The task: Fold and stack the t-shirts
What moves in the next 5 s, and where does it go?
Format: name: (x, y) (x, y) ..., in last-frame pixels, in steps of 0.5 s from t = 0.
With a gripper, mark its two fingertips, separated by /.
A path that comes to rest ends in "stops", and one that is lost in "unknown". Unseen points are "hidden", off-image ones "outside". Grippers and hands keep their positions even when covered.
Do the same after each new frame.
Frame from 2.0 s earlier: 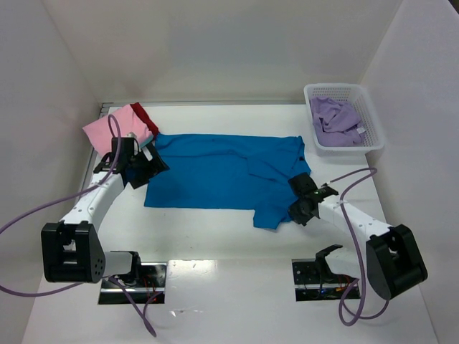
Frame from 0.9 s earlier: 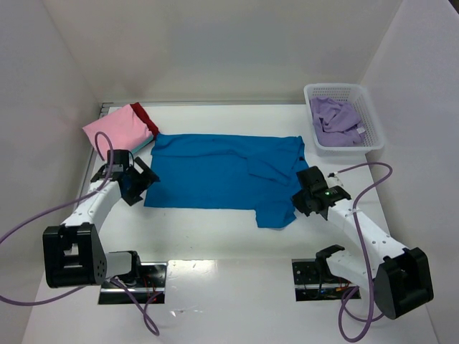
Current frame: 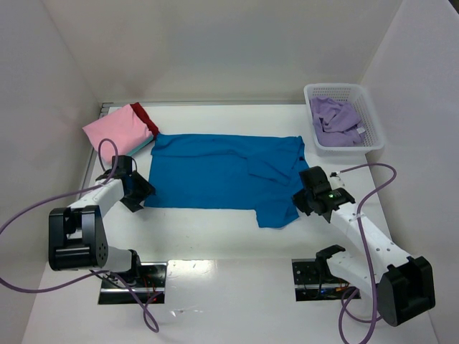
blue t-shirt: (230, 174) (230, 174) (231, 175) (233, 176) (232, 174) (229, 164) (229, 161) stops
robot's left gripper: (142, 207)/(153, 194) (147, 201)/(148, 200) (144, 185)/(144, 185) (147, 187)/(147, 187) (144, 174)/(144, 174) (147, 159)/(147, 159) (149, 155)/(149, 155) (149, 149)/(149, 149) (143, 151)/(152, 143) (172, 133)/(188, 130) (196, 159)/(212, 160)
robot's right gripper: (295, 201)/(295, 201) (295, 201)/(295, 201) (296, 195)/(296, 195) (299, 196)/(299, 196) (304, 190)/(304, 190) (306, 167)/(306, 167) (301, 155)/(301, 155) (298, 148)/(298, 148) (294, 143)/(300, 151) (276, 144)/(284, 151) (272, 166)/(280, 172)

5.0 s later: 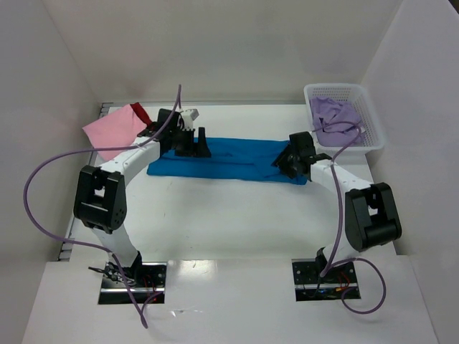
robot's left gripper: (195, 155)/(211, 155) (204, 168)/(220, 168) (207, 171)/(223, 171) (206, 167)/(224, 166) stops
robot's right gripper: (272, 165)/(280, 171) (270, 166)/(278, 173) (268, 172)/(275, 178) (268, 170)/(274, 175) (269, 170)/(272, 173) (271, 164)/(271, 164) (267, 148)/(268, 149) (266, 136)/(267, 136) (269, 132)/(279, 137) (280, 143)/(285, 146) (284, 142)/(289, 145)

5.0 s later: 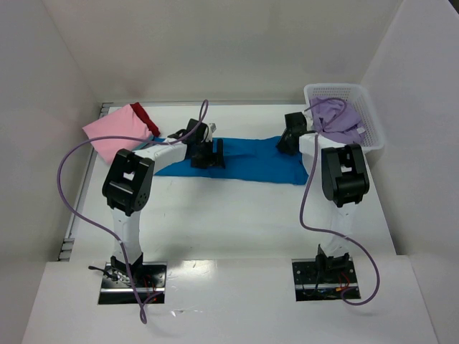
robot's left gripper: (207, 168)/(225, 167) (207, 168)/(225, 167) (191, 163)/(209, 160) (177, 158)/(196, 155) (174, 157)/(193, 153) (172, 156)/(190, 153) (169, 148)/(188, 144) (169, 146)/(187, 142) (165, 157)/(185, 152) (166, 160)/(185, 155) (165, 145)/(184, 139)
robot's right gripper: (280, 148)/(285, 151) (287, 140)/(293, 144) (270, 125)/(277, 131) (237, 150)/(244, 153) (232, 154)/(235, 155) (228, 155)/(233, 157) (229, 154)/(234, 155) (229, 143)/(234, 144) (230, 141)/(236, 143) (232, 143)/(238, 145) (233, 146)/(239, 148)

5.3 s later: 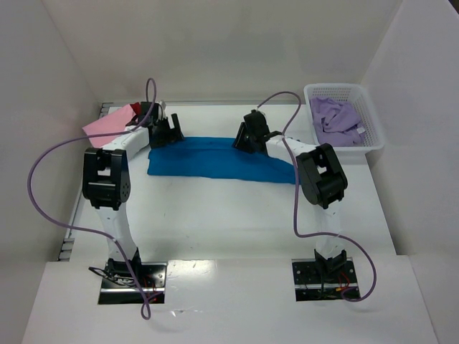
blue t-shirt: (229, 159) (229, 159) (229, 159) (229, 159) (230, 159) (232, 162) (234, 167) (238, 178) (241, 183) (238, 187) (233, 188)
robot's left gripper: (165, 145)/(184, 139) (159, 137)/(177, 131) (173, 126)/(186, 136) (170, 137)/(180, 152) (172, 147)/(182, 162) (173, 147)/(184, 163) (183, 169)/(193, 186) (193, 191)/(206, 206) (206, 202)/(218, 216) (209, 210)/(224, 222) (215, 220)/(231, 230)
robot's right gripper: (233, 146)/(239, 148) (236, 139)/(244, 142) (249, 126)/(261, 133) (254, 127)/(271, 136) (259, 125)/(278, 136) (270, 120)/(288, 131) (273, 123)/(292, 135) (269, 148)/(289, 159) (265, 158)/(284, 167) (253, 146)/(271, 154) (228, 139)/(246, 146)

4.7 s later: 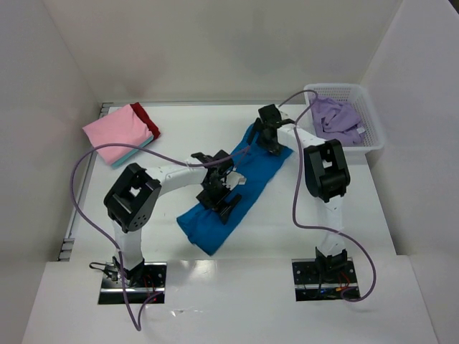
blue t-shirt: (236, 188) (231, 188) (228, 182) stops
robot's left gripper: (210, 212)/(225, 224) (215, 220)/(231, 230) (217, 217)/(233, 227) (208, 190)/(229, 199) (204, 200)/(224, 202) (194, 225)/(214, 222) (192, 234)/(212, 230) (195, 238)/(215, 235) (197, 238)/(214, 235) (193, 244)/(208, 241) (196, 245)/(210, 241)
robot's right gripper: (251, 145)/(269, 154) (227, 138)/(245, 145) (216, 131)/(234, 137) (222, 123)/(241, 128) (247, 159)/(267, 167) (247, 203)/(266, 210) (248, 224)/(265, 232) (248, 238)/(263, 244) (248, 239)/(258, 243) stops

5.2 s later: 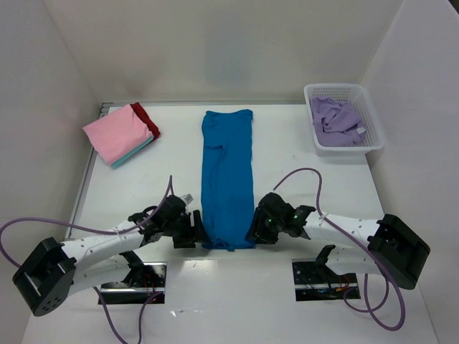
blue t-shirt: (228, 181) (228, 181) (228, 181) (227, 174) (227, 162) (227, 158) (227, 155) stops
robot's left gripper: (195, 246)/(210, 241) (200, 245)/(208, 243) (204, 245)/(204, 245) (211, 224)/(211, 224) (212, 192)/(212, 192) (207, 173)/(207, 173) (206, 163)/(206, 163) (205, 160)/(205, 160) (206, 156)/(206, 156) (207, 154)/(208, 154) (191, 148)/(209, 145)
robot's right gripper: (246, 238)/(255, 241) (248, 239)/(253, 240) (250, 240)/(250, 240) (243, 220)/(243, 220) (251, 184)/(251, 184) (249, 168)/(249, 168) (247, 158)/(247, 158) (246, 155)/(246, 155) (249, 153)/(249, 153) (250, 152)/(251, 152) (254, 142)/(258, 145)

